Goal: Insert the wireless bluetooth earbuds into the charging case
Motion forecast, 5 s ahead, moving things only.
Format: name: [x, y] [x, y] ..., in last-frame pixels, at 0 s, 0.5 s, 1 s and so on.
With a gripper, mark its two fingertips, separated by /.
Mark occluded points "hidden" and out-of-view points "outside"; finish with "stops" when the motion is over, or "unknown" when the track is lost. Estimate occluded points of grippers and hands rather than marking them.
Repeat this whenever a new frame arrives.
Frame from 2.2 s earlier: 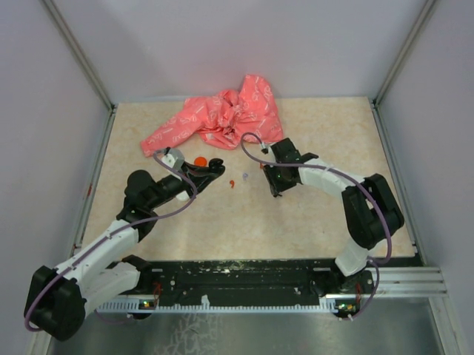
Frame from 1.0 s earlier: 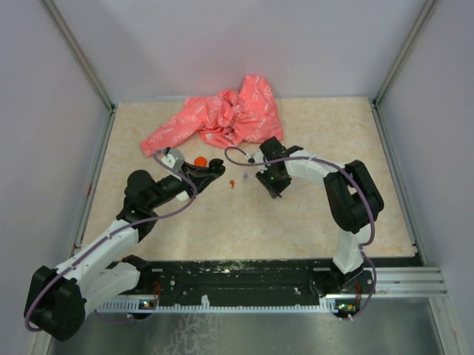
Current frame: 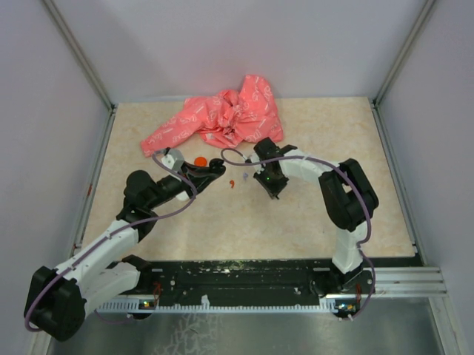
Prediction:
black charging case: [217, 165] [215, 165] [212, 166] [211, 168] [209, 169] stops
robot's left gripper: [216, 170]/[218, 173] [213, 167]/[214, 170] [212, 170]/[213, 173] [209, 172]/[210, 175] [209, 174]/[209, 177] stops
robot's right gripper: [272, 197]/[275, 194] [264, 175]/[267, 173] [250, 162]/[253, 160] [225, 164]/[227, 160] [211, 171]/[212, 167] [207, 174]/[208, 170] [207, 173]/[208, 168] [208, 176]/[209, 171] [211, 177]/[212, 173] [210, 178]/[212, 173] [207, 181]/[210, 172]

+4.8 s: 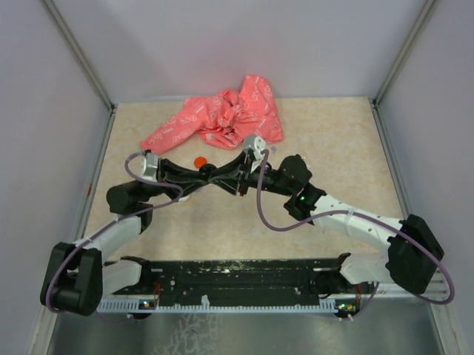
black charging case: [208, 171] [208, 170] [208, 169] [207, 168] [207, 168] [208, 170] [208, 173] [208, 175] [205, 173] [191, 165] [167, 174]
robot's left gripper: [207, 175]/[208, 179] [207, 175]/[207, 179] [207, 173]/[207, 177] [206, 172]/[206, 176] [206, 172]/[206, 175] [206, 174]/[207, 178] [207, 177]/[207, 180] [207, 176]/[208, 180] [208, 169]/[209, 172] [192, 167]/[193, 167] [162, 176]/[164, 175]
robot's right gripper: [208, 179]/[210, 173] [210, 184]/[214, 170] [210, 182]/[221, 159] [205, 173]/[223, 154] [211, 172]/[231, 152] [217, 175]/[232, 154] [204, 186]/[211, 169] [205, 187]/[206, 168] [212, 182]/[219, 164] [235, 194]/[249, 179] [245, 200]/[260, 185]

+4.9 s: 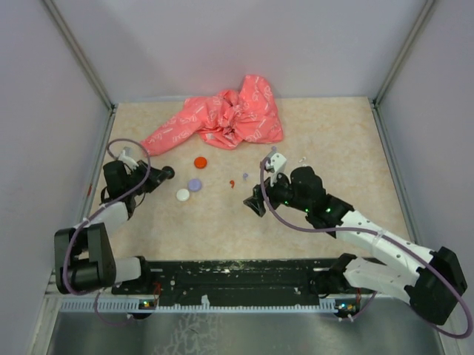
black charging case: [168, 172] [163, 183] [161, 186] [161, 186] [161, 186] hidden hidden hidden hidden hidden hidden
white charging case: [183, 195] [183, 195] [183, 195] [183, 195] [183, 195] [186, 206] [186, 208] [185, 211] [182, 216] stops
robot's left gripper: [167, 174]/[169, 173] [159, 190]/[164, 184] [150, 194]/[162, 181] [173, 180]/[185, 174] [181, 183]/[189, 180] [188, 197]/[195, 195] [191, 201]/[203, 199] [192, 202]/[205, 201] [192, 215]/[205, 213] [176, 220]/[194, 214] [174, 217]/[192, 213]

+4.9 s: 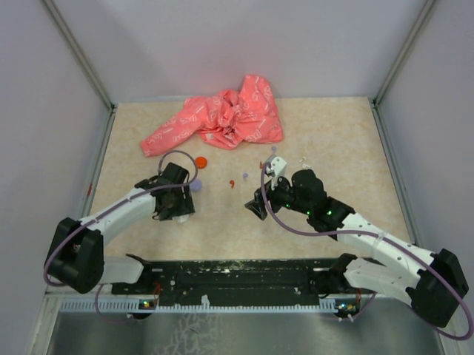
white charging case: [181, 217] [183, 217] [184, 217] hidden hidden [226, 172] [226, 175] [226, 175] [234, 172] [240, 175] [237, 182]
robot's left gripper: [173, 218]/[191, 213] [174, 219]/[189, 215] [178, 218]/[191, 215] [191, 195]/[203, 197] [210, 168]/[221, 178] [224, 166]/[232, 179] [227, 169]/[234, 183] [227, 169]/[234, 182] [226, 167]/[235, 184] [225, 171]/[229, 189] [231, 180]/[231, 193]
robot's right gripper: [246, 204]/[260, 188] [246, 204]/[260, 188] [246, 205]/[260, 189] [244, 201]/[258, 187] [244, 183]/[258, 173] [235, 173]/[248, 166] [223, 172]/[233, 166] [225, 176]/[230, 173] [233, 174]/[236, 171] [241, 176]/[243, 172] [238, 185]/[238, 180]

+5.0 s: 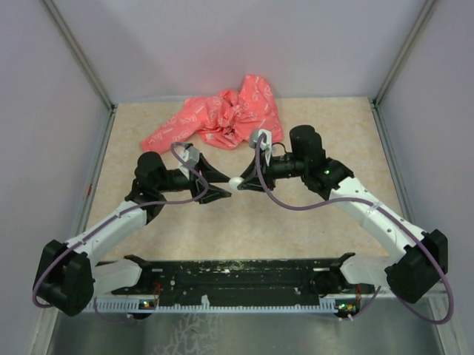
white charging case: [236, 183] [234, 184] [232, 186] [232, 187] [232, 188] [234, 187] [230, 173] [226, 167] [226, 168] [228, 171] [229, 171]
robot's left gripper: [231, 181]/[231, 193] [232, 184]/[231, 192] [233, 188]/[232, 192] [233, 190]/[233, 195] [233, 190]/[233, 194] [234, 191]/[234, 195] [230, 175]/[232, 179] [225, 171]/[228, 174] [225, 172]/[227, 175] stops
robot's right gripper: [237, 185]/[238, 180] [233, 186]/[233, 181] [233, 189]/[233, 184] [231, 191]/[232, 186] [233, 190]/[235, 180] [237, 181]/[240, 170] [248, 161]/[256, 151] [284, 153]/[296, 149] [300, 163]/[310, 161] [296, 169]/[305, 168] [298, 167]/[305, 166]

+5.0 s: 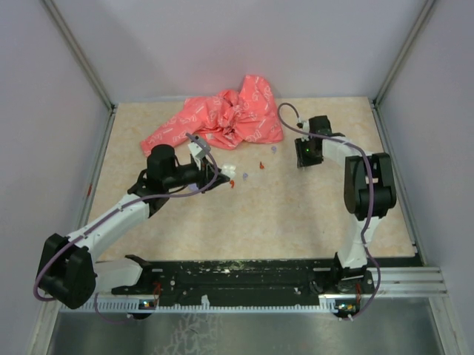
white charging case: [229, 171] [229, 171] [229, 172] [227, 169] [223, 167] [218, 167] stops
white earbud: [303, 168] [302, 168] [300, 170] hidden hidden [227, 165] [222, 167] [220, 168] stops
robot's left gripper: [228, 175]/[229, 178] [228, 175]/[230, 178] [228, 176]/[230, 179] [225, 172]/[227, 175] [222, 171]/[224, 174] [219, 170]/[221, 173] stops
robot's right gripper: [298, 167]/[305, 165] [298, 168]/[303, 167] [298, 167]/[301, 167] [284, 154]/[287, 152] [254, 150]/[257, 148] [227, 163]/[229, 160] [220, 166]/[222, 162] [219, 166]/[221, 163] [217, 168]/[219, 165] [217, 169]/[219, 165] [219, 173]/[221, 169]

